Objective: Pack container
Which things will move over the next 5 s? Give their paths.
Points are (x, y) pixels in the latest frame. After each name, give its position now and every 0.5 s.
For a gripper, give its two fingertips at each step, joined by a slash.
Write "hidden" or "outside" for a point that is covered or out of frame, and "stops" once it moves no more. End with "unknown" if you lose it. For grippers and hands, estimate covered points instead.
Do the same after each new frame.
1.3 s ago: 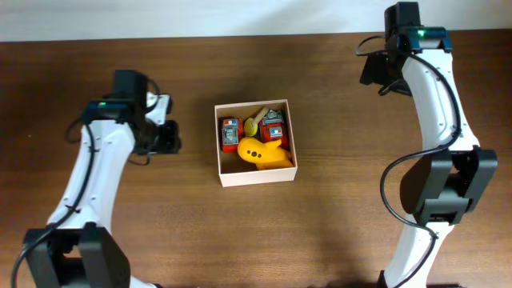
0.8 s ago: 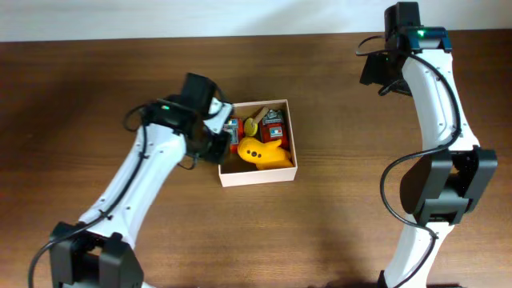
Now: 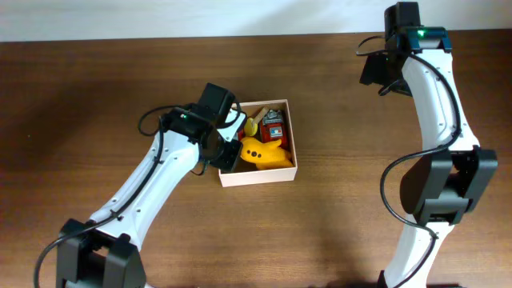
robot's left gripper: (221, 155)/(236, 160) (217, 152)/(240, 160) (217, 148)/(243, 158) (205, 109)/(240, 119) (143, 96)/(183, 90) (125, 101)/(166, 91) (118, 99)/(160, 88) (48, 88)/(113, 81) (101, 164)/(150, 158) (115, 177)/(160, 172) (125, 184)/(168, 181)

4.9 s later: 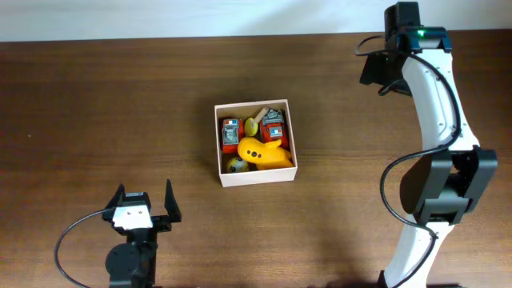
robot's right gripper: (373, 80)/(411, 90) (373, 80)/(411, 90) (371, 81)/(410, 91) (404, 45)/(455, 63) (380, 128)/(426, 134) (367, 172)/(407, 174) (362, 178)/(402, 180) (356, 181)/(395, 179) stops

